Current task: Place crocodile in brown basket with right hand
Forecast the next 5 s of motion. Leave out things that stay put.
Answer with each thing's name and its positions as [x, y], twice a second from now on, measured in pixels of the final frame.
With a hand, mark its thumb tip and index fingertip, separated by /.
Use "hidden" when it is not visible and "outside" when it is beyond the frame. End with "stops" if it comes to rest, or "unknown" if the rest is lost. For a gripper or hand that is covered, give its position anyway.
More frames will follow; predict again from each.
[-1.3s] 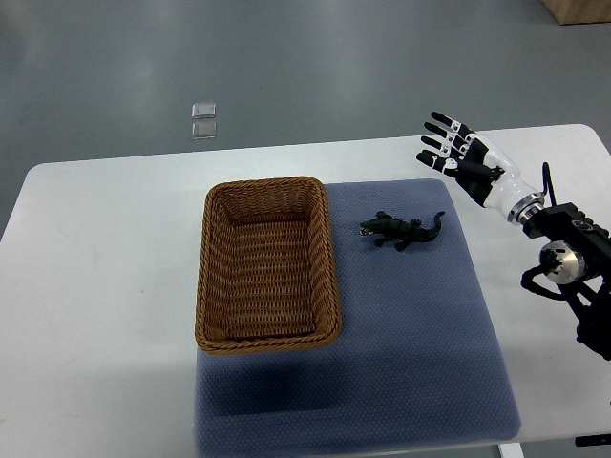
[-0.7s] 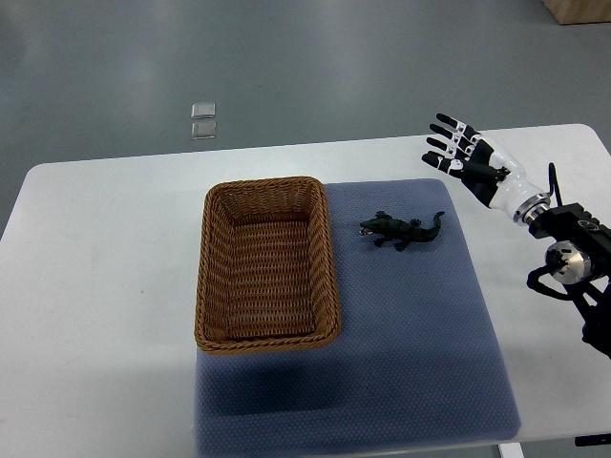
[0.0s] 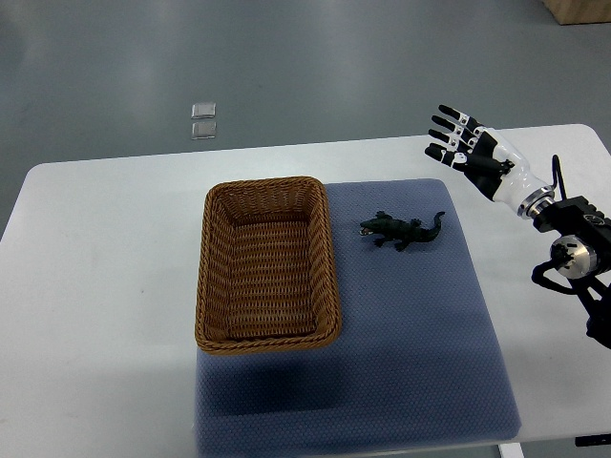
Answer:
white and black robot hand: [458, 158]/[440, 108] [459, 157]/[439, 105] [460, 156]/[437, 103] [415, 193]/[395, 127] [419, 231]/[362, 183] [418, 245]/[361, 204] [417, 249]/[359, 212] [417, 247]/[359, 213] [423, 245]/[365, 213] stops

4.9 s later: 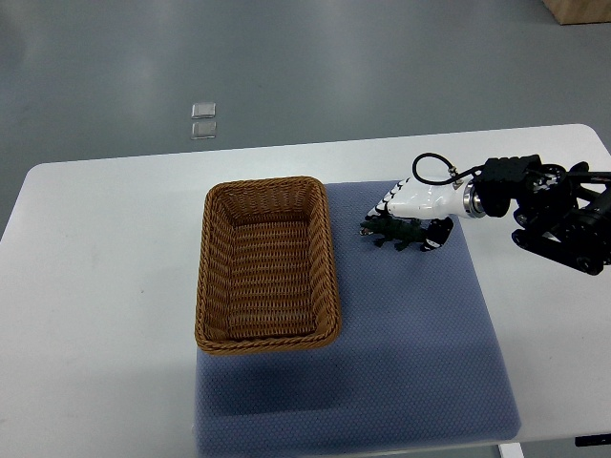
toy crocodile: [401, 230] [402, 226] [392, 209] [385, 200] [367, 187] [331, 165] [269, 225] [255, 245] [246, 258] stops
white and black robot hand: [422, 248]/[367, 218] [419, 239]/[374, 216] [411, 214]/[379, 199] [405, 204]/[376, 191] [387, 192]/[358, 177] [351, 172]/[321, 155] [298, 228]/[259, 210] [302, 229]/[258, 190] [313, 217]/[266, 152] [369, 145]/[373, 80] [415, 134]/[437, 94]

